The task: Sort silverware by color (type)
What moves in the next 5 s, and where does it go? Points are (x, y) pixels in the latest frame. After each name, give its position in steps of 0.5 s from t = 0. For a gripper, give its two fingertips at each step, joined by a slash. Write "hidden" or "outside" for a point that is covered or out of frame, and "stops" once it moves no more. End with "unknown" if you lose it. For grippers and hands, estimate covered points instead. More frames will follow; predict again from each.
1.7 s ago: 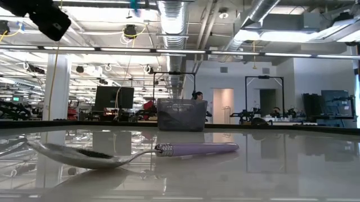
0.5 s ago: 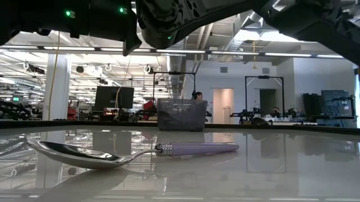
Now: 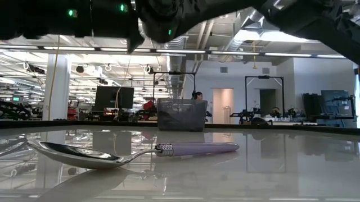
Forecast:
iridescent rainbow spoon: hidden (64, 43) (65, 46) (66, 48) (67, 48) (57, 28) (37, 31) (18, 38) (3, 44) hidden hidden
robot's left gripper: outside (37, 9)/outside (38, 51)/(27, 35) (41, 46)/(38, 43) (40, 46)/(40, 46) (57, 29)/(57, 29) outside outside outside outside outside
robot's right gripper: outside (63, 36)/(64, 35) (77, 47)/(78, 46) (79, 51)/(80, 50) (73, 48)/(76, 45) (41, 20)/(67, 22) (56, 39)/(78, 38) (119, 79)/(124, 72) (147, 89)/(148, 84) (148, 75)/(148, 72) (148, 71)/(148, 67)

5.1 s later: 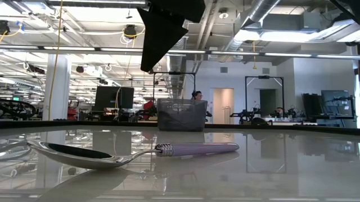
silver spoon with lavender handle: (133, 154) (133, 154) (133, 154) (135, 155) (138, 156) (155, 93) hidden hidden hidden hidden hidden
robot's left gripper: outside outside outside outside outside outside (110, 1)/outside outside outside outside outside
robot's right gripper: (147, 71)/(148, 68) (148, 72)/(149, 70) (95, 24)/(95, 41) (114, 114)/(107, 112) (157, 184)/(141, 168) (149, 140)/(148, 139) outside outside outside outside outside

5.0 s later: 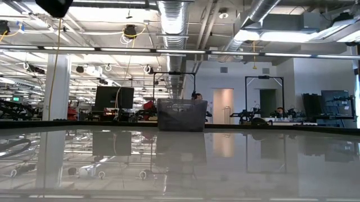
robot's left gripper: outside outside outside (71, 26)/(59, 11) (76, 44)/(66, 32) (77, 44)/(67, 36) (80, 48)/(70, 40) stops
robot's right gripper: outside outside outside (246, 31)/(246, 32) (257, 51)/(256, 51) (261, 60)/(261, 60) (265, 54)/(265, 54) (266, 67)/(266, 67) (272, 64)/(271, 64) (281, 54)/(280, 55) (280, 55)/(280, 56)

